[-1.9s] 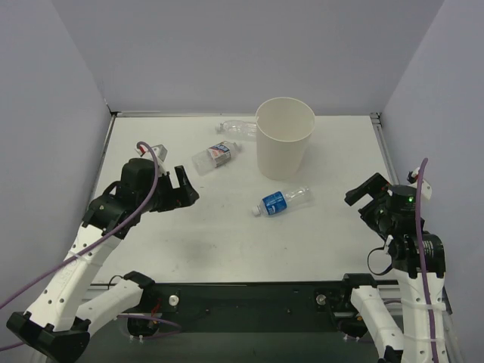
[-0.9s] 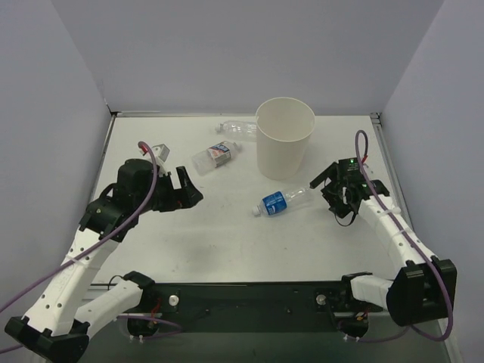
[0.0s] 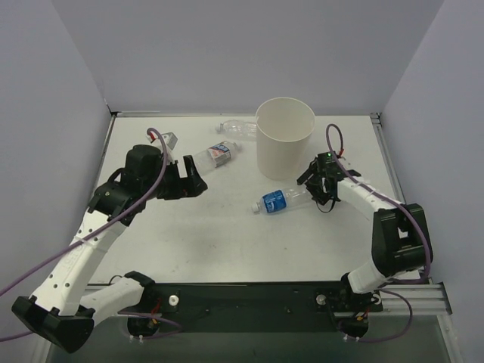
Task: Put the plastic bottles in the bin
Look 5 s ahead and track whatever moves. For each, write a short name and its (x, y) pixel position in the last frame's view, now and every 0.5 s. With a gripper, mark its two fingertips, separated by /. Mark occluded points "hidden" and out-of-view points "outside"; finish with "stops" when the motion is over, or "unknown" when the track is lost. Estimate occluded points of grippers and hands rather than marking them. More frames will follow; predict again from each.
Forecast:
blue-label plastic bottle: (284, 200) (292, 191) (294, 167) (300, 140) (309, 117) hidden (284, 145) (284, 145) (284, 145) (284, 145) hidden
white-label plastic bottle: (216, 157) (216, 157) (216, 157) (216, 157) (216, 157) (216, 157) (216, 157) (217, 157) (219, 158) (219, 155) (216, 143)
robot's left gripper: (182, 187)/(206, 185) (183, 186)/(207, 184) (183, 185)/(207, 184) (185, 184)/(208, 182) (188, 180)/(213, 178) (185, 176)/(210, 175) (192, 167)/(213, 175) (194, 145)/(212, 158) (197, 162)/(212, 171) (199, 172)/(212, 175) (213, 167)/(221, 156)
robot's right gripper: (300, 185)/(313, 197) (308, 180)/(320, 192) (314, 158)/(328, 169) (330, 118)/(347, 127) (327, 101)/(346, 108) (299, 99)/(332, 104) (308, 124)/(338, 132) (299, 136)/(329, 143) (298, 137)/(327, 143) (294, 142)/(323, 147) (268, 152)/(294, 150)

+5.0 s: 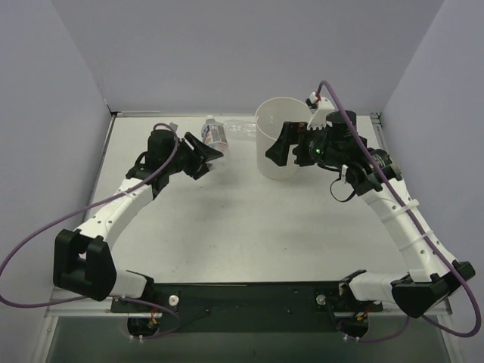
white-label plastic bottle: (216, 142) (232, 132) (235, 131) (235, 133) (235, 134) (273, 117) (291, 123) (302, 125) (286, 141) stops
robot's left gripper: (214, 166)/(222, 154) (242, 153)/(240, 137) (246, 150)/(242, 133) (248, 156)/(244, 139) (248, 158)/(242, 135) (210, 155)/(206, 130) (187, 153)/(205, 136) (179, 151)/(204, 142) (192, 148)/(213, 139) (211, 114)/(232, 113) (222, 125)/(241, 127)
robot's right gripper: (267, 153)/(292, 150) (246, 159)/(272, 147) (239, 156)/(267, 141) (237, 153)/(257, 141) (238, 153)/(255, 142) (269, 126)/(288, 123) (298, 126)/(313, 137) (303, 119)/(317, 133) (300, 111)/(322, 131) (305, 117)/(328, 135) (304, 121)/(327, 138)

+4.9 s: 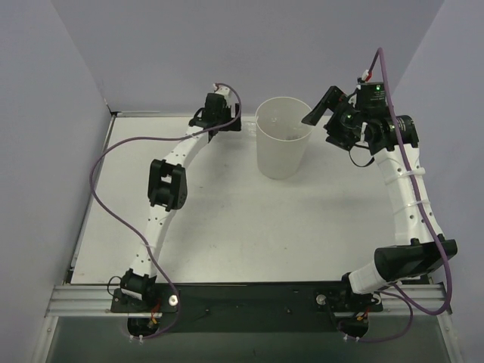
clear unlabelled plastic bottle: (242, 129) (245, 125) (244, 129) (246, 129) (242, 128) (214, 128) (225, 123) (240, 119) (250, 121) (253, 124) (256, 126)
robot's left gripper: (221, 124)/(240, 125) (216, 138)/(234, 140) (223, 126)/(235, 112) (245, 136)/(255, 123) (241, 131)/(245, 125) (210, 138)/(213, 131) (220, 130)/(220, 122) (240, 128)/(239, 119) (249, 135)/(247, 125) (253, 140)/(251, 130) (252, 140)/(251, 130)
robot's right gripper: (304, 121)/(327, 138) (303, 121)/(325, 139) (300, 125)/(323, 142) (300, 126)/(323, 143) (301, 126)/(323, 143) (298, 128)/(322, 142) (262, 137)/(289, 137) (244, 145)/(273, 134) (251, 140)/(281, 130) (250, 140)/(275, 132) (254, 139)/(271, 133)

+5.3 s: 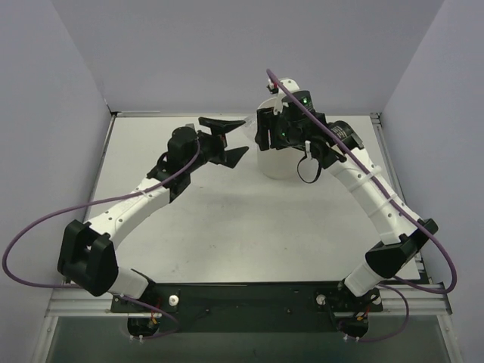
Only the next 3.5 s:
clear unlabelled plastic bottle: (259, 128) (291, 116) (298, 123) (298, 126) (291, 128) stops
robot's left gripper: (247, 147)/(243, 122) (218, 146)/(225, 124) (210, 150)/(225, 133) (209, 153)/(225, 137) (207, 154)/(224, 138) (201, 163)/(221, 152) (174, 192)/(190, 179) (174, 197)/(191, 187)
robot's right gripper: (259, 138)/(276, 134) (295, 118)/(312, 121) (308, 116)/(322, 125) (305, 116)/(323, 136) (308, 120)/(323, 133) (317, 152)/(328, 157) (326, 183)/(347, 192) (325, 199)/(347, 210)

